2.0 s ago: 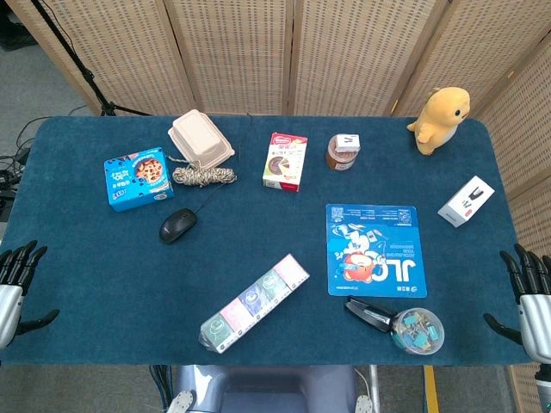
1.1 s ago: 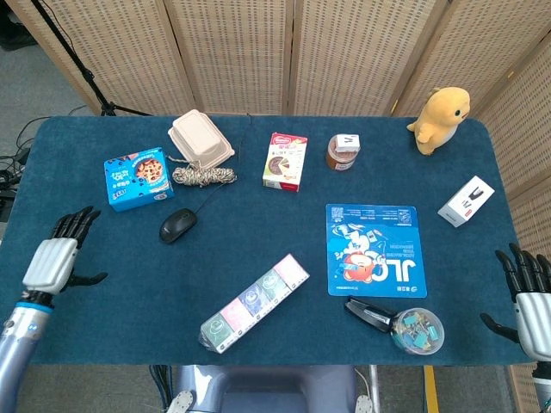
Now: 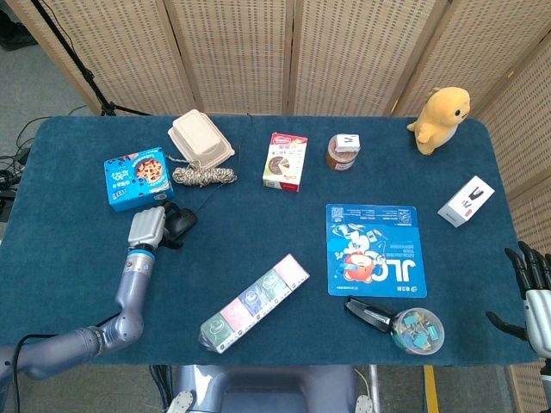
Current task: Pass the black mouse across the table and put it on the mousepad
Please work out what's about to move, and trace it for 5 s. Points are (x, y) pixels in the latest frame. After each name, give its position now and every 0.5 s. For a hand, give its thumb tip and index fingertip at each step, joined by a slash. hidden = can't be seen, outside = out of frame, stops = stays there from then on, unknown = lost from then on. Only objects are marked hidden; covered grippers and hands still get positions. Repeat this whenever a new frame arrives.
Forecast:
black wired mouse: (178, 225) (177, 224) (200, 228) (248, 229) (262, 239) stops
left robot hand: (182, 245)/(180, 212) (181, 240)/(176, 213) (201, 244)/(198, 216) (249, 246)/(245, 215) (262, 252)/(260, 204) (237, 242)/(230, 183) (163, 234)/(154, 169) (81, 263)/(60, 198) (64, 273)/(41, 207) stops
right robot hand: (486, 313)/(505, 249) (488, 312)/(507, 249) (486, 313)/(504, 250) (493, 312)/(515, 247) (497, 311)/(522, 246) (491, 312)/(512, 248) (463, 303)/(470, 239) (400, 286)/(389, 224) (318, 274)/(292, 221) (279, 260)/(244, 217) (270, 254)/(237, 218)

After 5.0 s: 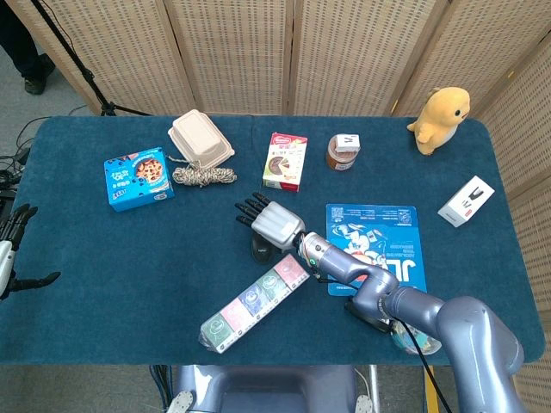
black wired mouse: (263, 242) (263, 242) hidden hidden (263, 232) (316, 211) (361, 225) (370, 238) hidden (376, 242) (376, 242)
left robot hand: (60, 274)/(37, 207) (62, 273)/(40, 207) (61, 273)/(38, 207) (60, 273)/(37, 207) (60, 273)/(36, 208) (65, 276)/(45, 210) (69, 278)/(49, 212) (70, 279)/(51, 214) stops
right robot hand: (270, 254)/(237, 218) (269, 256)/(238, 236) (268, 258)/(240, 239) (268, 258)/(244, 241) (266, 253)/(239, 237) (316, 232)/(292, 214) (359, 247)/(335, 229) (368, 259)/(346, 243) (368, 262)/(345, 246) (377, 263)/(351, 245) (379, 265)/(345, 242)

